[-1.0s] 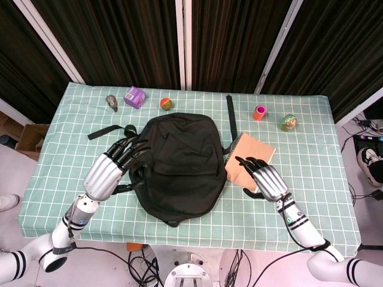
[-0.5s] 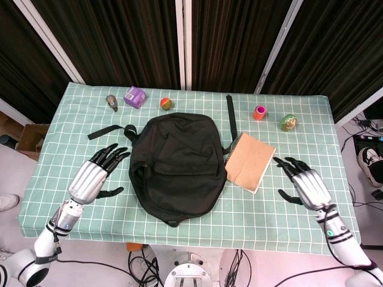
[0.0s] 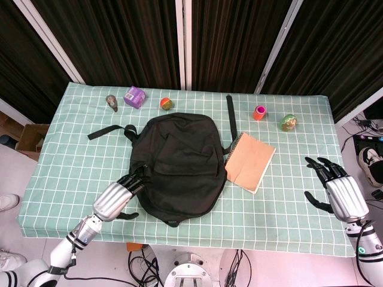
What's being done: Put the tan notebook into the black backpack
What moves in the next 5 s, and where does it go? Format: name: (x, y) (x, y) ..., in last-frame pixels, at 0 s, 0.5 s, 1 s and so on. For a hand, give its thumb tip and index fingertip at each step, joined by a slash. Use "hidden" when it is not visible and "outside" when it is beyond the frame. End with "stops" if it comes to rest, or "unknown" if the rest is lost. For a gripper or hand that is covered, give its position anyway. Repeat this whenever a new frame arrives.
tan spiral notebook: (250, 162) (250, 162) (250, 162) (250, 162) (250, 162) (250, 162) (248, 161) (246, 158) (242, 153) (241, 151) (242, 155)
left robot hand: (138, 214)/(148, 178) (159, 212)/(169, 187) (165, 201)/(174, 186) (172, 196)/(178, 179) (174, 171)/(175, 149) (165, 157)/(166, 141) stops
right robot hand: (305, 193)/(305, 158) (304, 193)/(305, 159) (306, 194)/(307, 160) (306, 195)/(308, 161) (301, 195)/(297, 165) (285, 192)/(274, 164) (269, 185)/(256, 162) (254, 178)/(244, 160) (244, 172)/(234, 156) (240, 167)/(231, 152) (239, 167)/(232, 157)

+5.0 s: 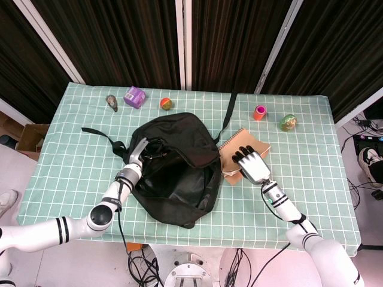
black backpack: (176, 168) (175, 168) (175, 168) (175, 168) (174, 170) (173, 166) (171, 160) stops
tan spiral notebook: (242, 155) (252, 178) (233, 186) (197, 197) (185, 196) (184, 183) (183, 172) (184, 163) (180, 159) (179, 157) hidden
left robot hand: (165, 154)/(165, 142) (162, 148)/(160, 137) (163, 146)/(162, 136) (162, 145)/(160, 135) (159, 145)/(157, 136) (158, 145)/(156, 135) (155, 148)/(154, 136) (152, 151)/(153, 138) (151, 153)/(151, 139) (151, 161)/(157, 143) (159, 179)/(166, 152)
right robot hand: (239, 167)/(232, 157) (251, 173)/(245, 164) (238, 187)/(229, 178) (197, 199)/(187, 194) (176, 197)/(165, 194) (177, 190)/(168, 185) (180, 177)/(172, 171) (179, 168)/(172, 160) (182, 162)/(177, 150) (218, 175)/(209, 151) (280, 190)/(276, 155)

